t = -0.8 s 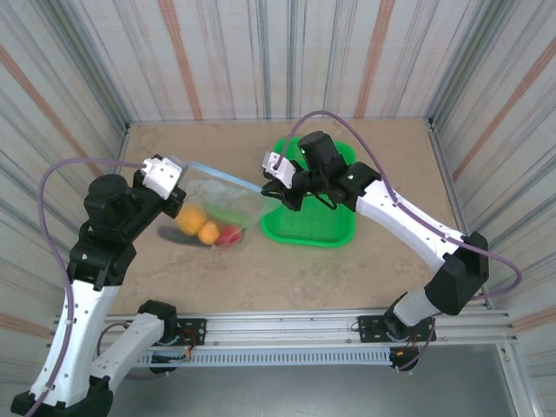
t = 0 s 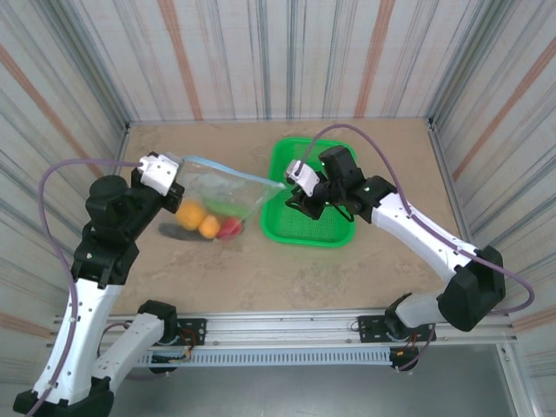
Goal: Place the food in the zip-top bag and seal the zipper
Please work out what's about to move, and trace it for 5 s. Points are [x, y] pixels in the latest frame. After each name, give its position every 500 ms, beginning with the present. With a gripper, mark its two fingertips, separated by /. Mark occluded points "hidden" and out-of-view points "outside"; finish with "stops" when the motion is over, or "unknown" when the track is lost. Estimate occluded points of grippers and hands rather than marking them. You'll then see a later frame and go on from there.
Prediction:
clear zip-top bag of toy food: [217, 200] [211, 204] [230, 210] [226, 216] stops
robot's left gripper: [181, 162]/[181, 163] [208, 173]/[208, 173] [213, 178]/[213, 178] [176, 188]/[182, 185] [160, 180]/[189, 170] [162, 211]/[191, 210] [175, 196]/[203, 198] [168, 195]/[197, 195] stops
robot's right gripper: [287, 204]/[292, 194] [290, 193]/[299, 182] [308, 191]/[320, 182] [335, 172]/[350, 166] [372, 157]/[402, 161] [374, 193]/[403, 195] [373, 201]/[401, 204] [370, 189]/[398, 191] stops

